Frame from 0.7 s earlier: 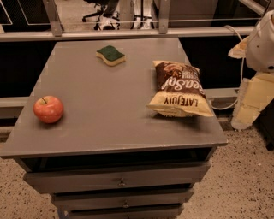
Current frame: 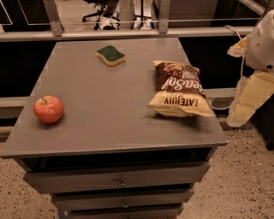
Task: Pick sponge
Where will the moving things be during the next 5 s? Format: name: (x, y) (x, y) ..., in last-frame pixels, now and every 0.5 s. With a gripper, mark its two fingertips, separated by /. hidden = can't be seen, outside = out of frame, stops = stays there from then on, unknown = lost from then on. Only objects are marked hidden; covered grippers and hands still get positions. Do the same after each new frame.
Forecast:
robot gripper: (232, 124)/(229, 52) (208, 107)/(217, 48) (187, 83)/(204, 39) (168, 57)/(190, 27) (158, 52)/(182, 28) (150, 58)/(176, 36) (139, 62)/(164, 42) (128, 62)/(151, 44) (119, 63)/(140, 46) (112, 64)/(132, 47) (106, 62)/(125, 46)

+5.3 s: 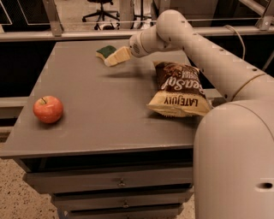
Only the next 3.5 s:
green and yellow sponge: (110, 56) (110, 56) (110, 56) (110, 55) (111, 54) (114, 42) (113, 41) (111, 46)
robot gripper: (106, 63)/(125, 47) (106, 67)/(124, 52) (107, 67)/(122, 53) (109, 65)/(120, 54) (111, 62)/(119, 53) (117, 50)/(126, 39) (121, 50)/(126, 35) (124, 55)/(124, 38)

